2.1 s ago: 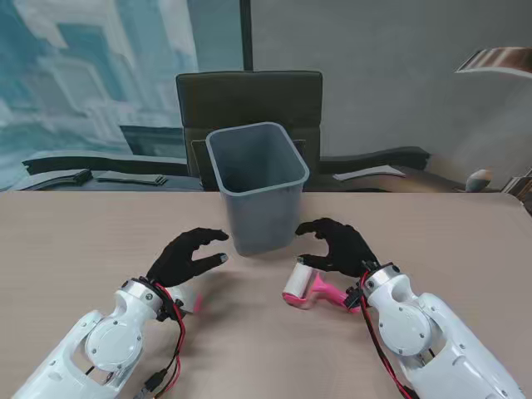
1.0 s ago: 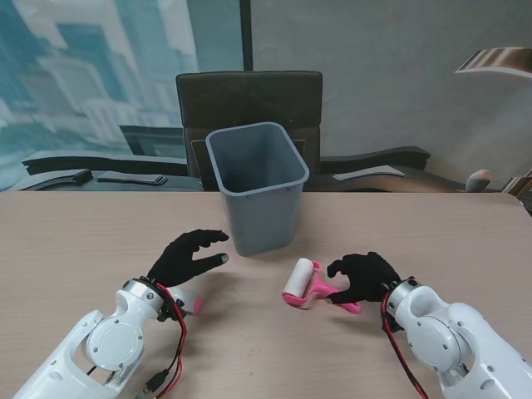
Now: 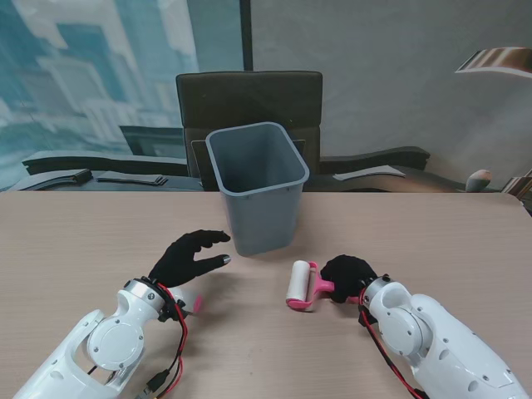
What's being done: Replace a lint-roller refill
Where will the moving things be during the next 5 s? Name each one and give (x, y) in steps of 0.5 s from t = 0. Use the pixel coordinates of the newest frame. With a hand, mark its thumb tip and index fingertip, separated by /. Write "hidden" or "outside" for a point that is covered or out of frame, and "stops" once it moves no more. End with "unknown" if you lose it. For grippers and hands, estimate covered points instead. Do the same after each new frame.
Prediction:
pink lint-roller handle: (322, 288) (320, 274) (303, 254) (291, 253) (285, 258) (283, 257) (283, 256) (282, 256) (279, 252) stops
white roll with pink cap: (298, 282) (295, 279) (276, 259) (263, 259) (258, 265) (258, 264) (259, 262) (259, 260) (255, 253) (254, 251) (250, 249)
left robot hand: (229, 259)/(230, 239) (236, 260)/(238, 242) (251, 261)/(257, 250) (255, 265)/(263, 255) (261, 272)/(268, 262) (263, 270)/(268, 259) (264, 266)/(267, 255) (267, 266)/(269, 252) (266, 261)/(270, 242) (265, 262)/(268, 242) (262, 260)/(257, 238)
right robot hand: (332, 296)/(322, 277) (325, 277)/(316, 261) (313, 257)/(303, 242) (299, 257)/(289, 241) (290, 260)/(278, 243) (288, 260)/(275, 242) (288, 259)/(276, 242) (285, 261)/(273, 247) (281, 263)/(273, 243) (278, 266)/(273, 241) (273, 265)/(273, 239)

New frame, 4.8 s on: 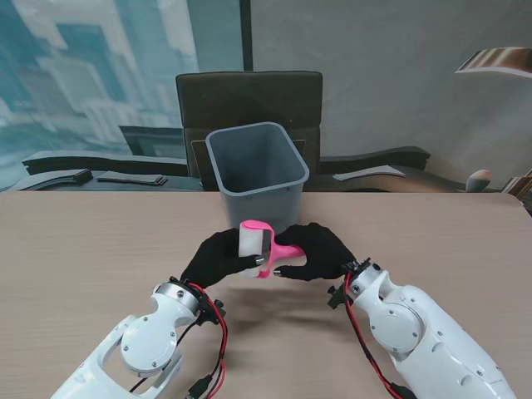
pink lint-roller handle: (278, 250) (277, 249) (277, 247) (277, 249) (278, 254) (278, 257) (278, 259) (287, 259) (299, 261) (308, 264) (311, 265)
white roll with pink cap: (250, 249) (250, 249) (251, 250) (253, 252) (255, 259) (255, 263) (254, 264) (253, 257) (248, 244) (244, 209) (251, 162)
left robot hand: (263, 260)/(258, 238) (262, 261)/(257, 238) (264, 262)/(257, 239) (266, 266)/(258, 241) (267, 271)/(257, 245) (267, 276)/(256, 248) (265, 277)/(254, 248) (264, 272)/(251, 238) (260, 262)/(244, 223) (256, 229)/(237, 186) (261, 180)/(246, 138)
right robot hand: (275, 273)/(274, 239) (268, 250)/(269, 235) (266, 233)/(267, 225) (267, 233)/(267, 223) (264, 236)/(266, 228) (263, 242)/(265, 233) (263, 244)/(265, 234) (265, 251)/(271, 240) (271, 258)/(282, 246) (276, 263)/(290, 249) (279, 264)/(293, 250)

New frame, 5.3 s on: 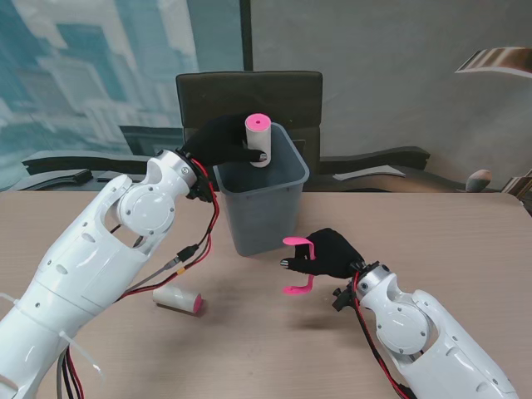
pink lint-roller handle: (313, 264) (313, 266) (313, 266) (312, 267) (312, 268) (315, 268) (314, 269) (310, 269) (305, 269) (299, 264) (296, 257)
white roll with pink cap: (177, 298) (177, 298) (177, 298) (177, 298) (177, 298) (177, 298) (178, 298) (195, 283) (219, 262) (243, 251) (257, 253)
left robot hand: (266, 156)/(257, 119) (263, 145)/(263, 111) (244, 163)/(247, 120) (198, 243)/(210, 203) (185, 292)/(199, 262) (181, 306)/(195, 275) (178, 311)/(192, 281) (200, 297)/(204, 267) (230, 278)/(221, 247) (256, 263)/(240, 234) (271, 261)/(252, 232)
right robot hand: (281, 263)/(295, 249) (281, 265)/(296, 251) (281, 265)/(295, 251) (280, 266)/(294, 252) (280, 266)/(294, 253) (282, 265)/(297, 252) (282, 267)/(296, 253) (279, 266)/(291, 254) (276, 265)/(285, 255) (273, 249)/(279, 256) (272, 238)/(277, 253)

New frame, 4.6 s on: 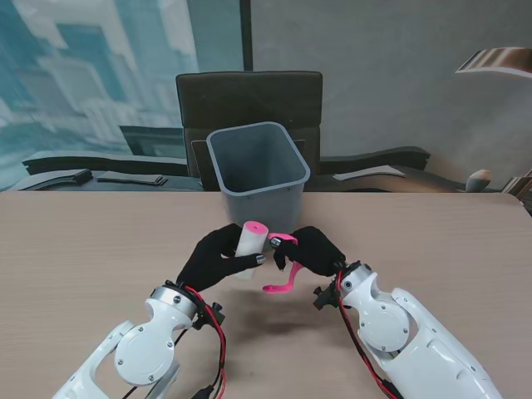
white roll with pink cap: (249, 250) (259, 254) (264, 256) (266, 259) (267, 262) (267, 264) (268, 268) stops
left robot hand: (263, 259)/(245, 232) (273, 261)/(254, 233) (278, 263)/(259, 234) (280, 266)/(261, 236) (281, 268)/(262, 238) (281, 272)/(262, 241) (282, 275)/(263, 244) stops
right robot hand: (272, 241)/(277, 256) (272, 236)/(277, 252) (272, 235)/(279, 252) (274, 236)/(280, 252) (276, 236)/(282, 253) (277, 237)/(283, 254) (277, 237)/(283, 254) (273, 245)/(282, 243) (270, 248)/(282, 240) (271, 244)/(280, 243) (275, 239)/(280, 246)

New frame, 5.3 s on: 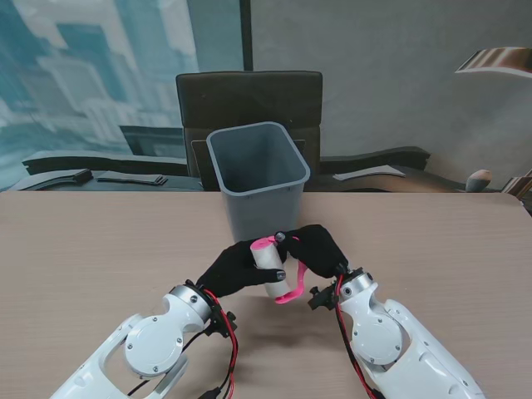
white roll with pink cap: (270, 268) (271, 271) (270, 271) (270, 272) (267, 269) (265, 265) (261, 261) (258, 259) (260, 259) (265, 262) (267, 263)
left robot hand: (284, 275)/(266, 244) (285, 278)/(267, 247) (284, 278)/(266, 248) (284, 279)/(266, 249) (282, 275)/(263, 246) (280, 270)/(259, 241) (276, 267)/(255, 238) (273, 264)/(252, 235) (275, 265)/(254, 235) (280, 267)/(258, 239) (282, 268)/(259, 241)
right robot hand: (277, 237)/(280, 247) (277, 233)/(280, 247) (272, 246)/(279, 239) (269, 251)/(279, 239) stops

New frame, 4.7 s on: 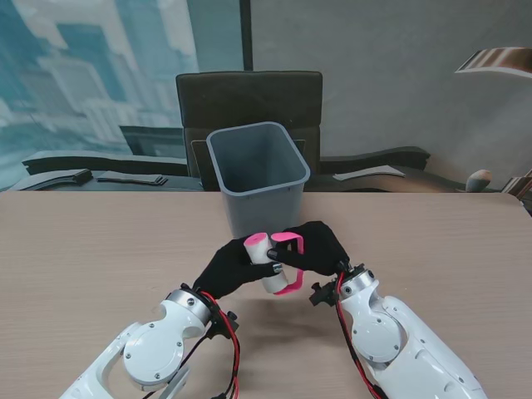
right robot hand: (268, 254)/(278, 242) (269, 248)/(278, 243) (269, 243)/(278, 244) (270, 239)/(278, 244) stops

